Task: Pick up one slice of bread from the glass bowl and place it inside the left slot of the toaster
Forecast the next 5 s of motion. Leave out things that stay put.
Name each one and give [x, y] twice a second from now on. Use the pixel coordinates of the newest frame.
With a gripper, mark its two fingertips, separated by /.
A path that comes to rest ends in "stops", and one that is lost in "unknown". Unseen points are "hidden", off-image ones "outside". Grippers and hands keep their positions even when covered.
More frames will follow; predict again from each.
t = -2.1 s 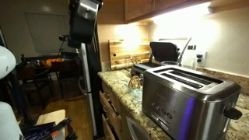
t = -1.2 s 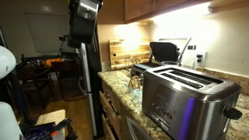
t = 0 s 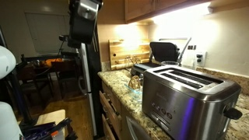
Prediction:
gripper: [81, 43]/[75, 48] [97, 49]/[82, 51] [113, 62]/[93, 61] [122, 70]/[102, 68] [127, 65]/[108, 64] [131, 66]/[114, 64] [134, 64]/[119, 62] [132, 67]/[118, 64] [134, 74]/[122, 70] [136, 76]/[125, 71] [138, 80]/[127, 75]

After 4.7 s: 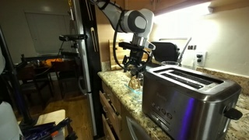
slice of bread: [135, 84] [135, 84] [135, 85] [135, 85] [135, 84] [137, 84] [140, 82] [143, 79] [148, 71] [151, 62] [160, 53]
gripper: [137, 77]/[125, 72] [139, 81]/[129, 76] [141, 82]/[130, 77] [142, 84]/[131, 79] [139, 84]/[132, 80] [138, 82]/[136, 80] [140, 82]/[139, 82] [145, 78]/[144, 77] [150, 68]/[148, 68] [152, 58]/[150, 58] [161, 47]/[160, 47]

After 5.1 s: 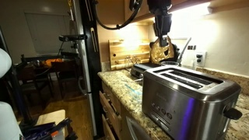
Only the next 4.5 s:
slice of bread: [162, 51] [170, 53] [176, 54] [173, 53] [173, 61] [176, 63] [174, 64] [173, 63] hidden hidden
gripper: [164, 46]/[163, 46] [173, 53]/[173, 53] [179, 50]/[179, 49] [176, 47]/[177, 46] [173, 58]/[175, 58] [178, 59]/[179, 58] [176, 59]/[178, 59] [175, 59]/[177, 59] [173, 62]/[178, 61] [172, 61]/[179, 60]

